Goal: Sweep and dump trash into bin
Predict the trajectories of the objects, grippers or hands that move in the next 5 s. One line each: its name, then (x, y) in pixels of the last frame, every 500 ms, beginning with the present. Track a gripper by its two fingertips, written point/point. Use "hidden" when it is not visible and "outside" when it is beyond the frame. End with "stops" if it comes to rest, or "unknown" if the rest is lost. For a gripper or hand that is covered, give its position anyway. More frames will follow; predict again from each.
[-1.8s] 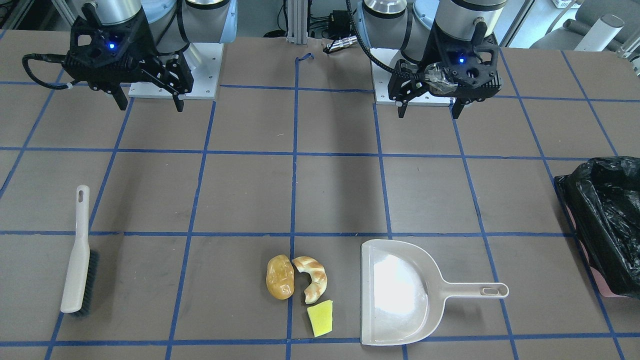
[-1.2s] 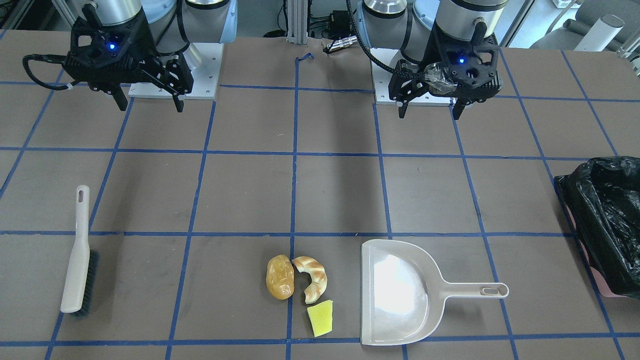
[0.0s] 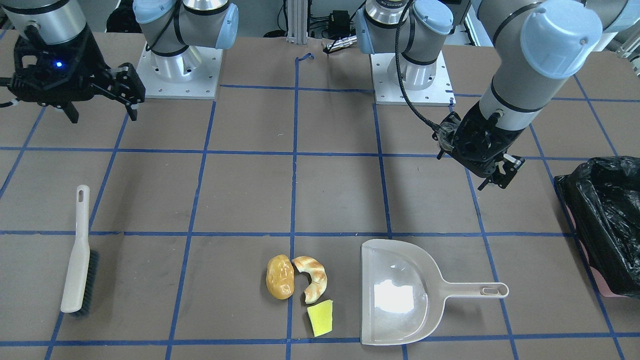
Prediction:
white hand brush: (78, 260) (78, 260) (78, 260) (78, 260) (78, 260) (78, 260) (79, 261) (81, 263) (96, 268) (140, 262) (184, 256)
robot's left gripper: (478, 186)/(440, 158) (481, 218)/(453, 183) (478, 260)/(462, 221) (485, 292)/(477, 252) (492, 299)/(484, 260) (498, 307)/(487, 268) (497, 312)/(484, 274) (491, 307)/(479, 272) (487, 303)/(477, 275) (484, 298)/(479, 283) (483, 297)/(478, 282)
robot's right gripper: (135, 119)/(81, 120) (91, 131)/(36, 136) (72, 168)/(22, 176) (87, 193)/(42, 201) (100, 203)/(58, 210) (105, 206)/(67, 212) (98, 209)/(81, 211) (93, 212)/(81, 214) (113, 217)/(101, 217) (152, 211)/(140, 212) (192, 200)/(180, 200)

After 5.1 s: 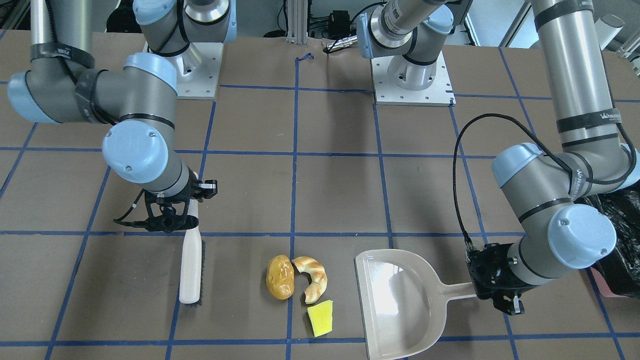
white hand brush: (191, 255) (216, 255) (241, 255) (266, 255) (293, 259) (321, 262) (358, 257) (385, 254) (345, 272) (314, 290) (312, 308)
golden brown potato: (280, 277) (282, 278) (285, 278) (287, 279) (312, 286) (338, 293) (371, 301) (399, 308) stops
curved croissant: (313, 277) (313, 277) (314, 277) (314, 277) (332, 279) (351, 281) (359, 278) (367, 276) stops
yellow sponge piece: (321, 318) (321, 318) (321, 318) (321, 318) (327, 324) (332, 330) stops
robot's right gripper: (199, 198)/(188, 199) (232, 194)/(221, 193) (259, 196)/(248, 195) (280, 199)/(269, 198) (315, 203)/(304, 202) (359, 207)/(348, 205) (400, 202)/(390, 200) (399, 194)/(388, 192) (354, 206)/(343, 204) (321, 226)/(310, 225) (321, 245)/(309, 244)

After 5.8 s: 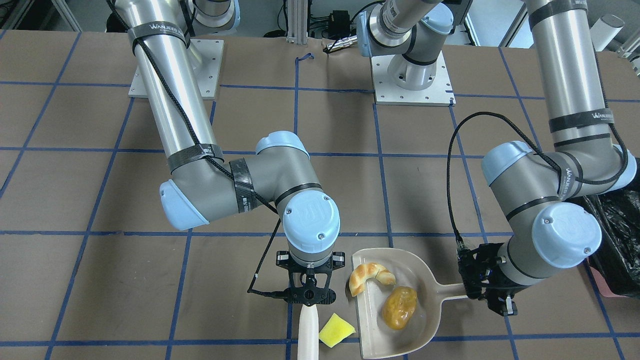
white hand brush: (309, 337) (316, 337) (341, 316) (359, 295) (353, 283) (346, 272) (301, 269) (245, 270) (193, 268) (141, 266) (93, 264)
white dustpan: (405, 301) (405, 301) (405, 301) (405, 301) (407, 302) (408, 302) (419, 302) (434, 301) (488, 281) (548, 257) (604, 233)
golden brown potato: (399, 308) (399, 308) (401, 306) (403, 305) (404, 304) (405, 304) (416, 303) (430, 302) (484, 280) (546, 255) (600, 233)
curved croissant: (369, 276) (369, 276) (376, 272) (383, 268) (387, 269) (391, 270) (403, 270) (416, 269) (465, 248) (521, 224) (576, 199)
yellow sponge piece: (336, 330) (341, 327) (363, 328) (383, 329) (385, 328) (387, 328) (400, 327) (417, 326) (474, 306) (537, 283) (594, 262)
robot's left gripper: (479, 298)/(475, 283) (479, 298)/(474, 283) (479, 298)/(474, 283) (479, 298)/(475, 283) (480, 298)/(476, 283) (481, 299)/(476, 283) (482, 299)/(477, 284) (505, 300)/(499, 284) (557, 284)/(551, 269) outside outside
robot's right gripper: (315, 268)/(304, 268) (321, 270)/(310, 269) (346, 254)/(336, 253) (374, 233)/(363, 233) (379, 224)/(369, 223) (363, 215)/(352, 214) (324, 203)/(313, 201) (267, 201)/(254, 199) (177, 195)/(165, 194) (126, 206)/(113, 204) (109, 212)/(96, 212)

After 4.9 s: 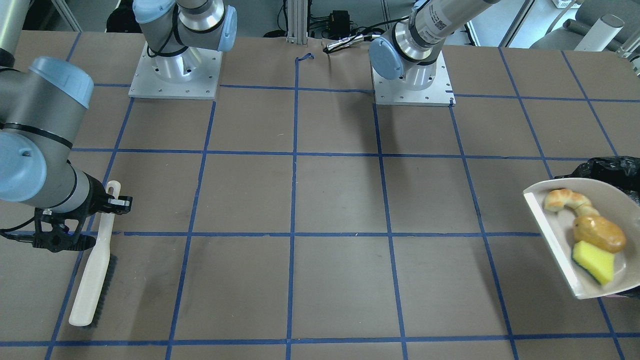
white hand brush: (95, 264) (78, 263) (73, 264) (75, 264) (79, 261) stops
white dustpan: (601, 236) (629, 210) hidden hidden hidden hidden hidden hidden hidden hidden hidden
golden brown potato: (600, 233) hidden hidden (603, 198) stops
curved croissant: (570, 202) (621, 178) hidden hidden (626, 208) (617, 204) (609, 200) stops
yellow sponge piece: (594, 262) hidden hidden hidden hidden hidden hidden hidden hidden (638, 238) (638, 238)
robot's right gripper: (111, 212)/(99, 212) (93, 211)/(80, 211) (93, 213)/(81, 213) (95, 215)/(82, 214) (96, 214)/(66, 213) (93, 192)/(43, 190) (152, 180)/(98, 181) (176, 168)/(121, 169) (186, 160)/(131, 161) (185, 146)/(130, 147) (197, 124)/(147, 126)

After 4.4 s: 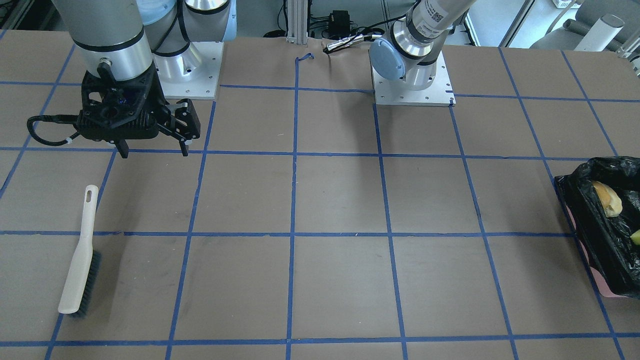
white dustpan: hidden hidden hidden hidden (596, 256) (487, 291) (422, 307) (409, 303) (413, 292) (416, 293) (419, 294)
robot's left gripper: outside outside outside outside outside (569, 275)/(560, 257) (496, 306)/(490, 289) (481, 307)/(477, 291) (486, 296)/(483, 281) (487, 295)/(484, 280) (492, 298)/(489, 282)
robot's right gripper: (185, 150)/(130, 151) (195, 127)/(144, 129) (199, 121)/(150, 123) (197, 122)/(146, 125) (195, 120)/(144, 123) (195, 119)/(144, 121) stops

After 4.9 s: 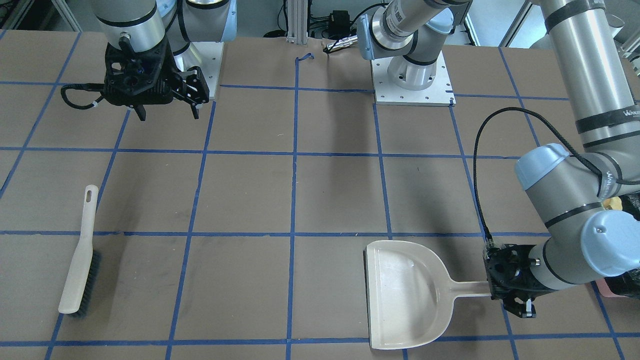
robot's left gripper: (492, 297)/(488, 282) (490, 300)/(485, 279) (492, 295)/(484, 268) (487, 252)/(472, 224) (464, 198)/(435, 173) (462, 149)/(415, 130) (465, 123)/(414, 110) (469, 117)/(419, 108) stops

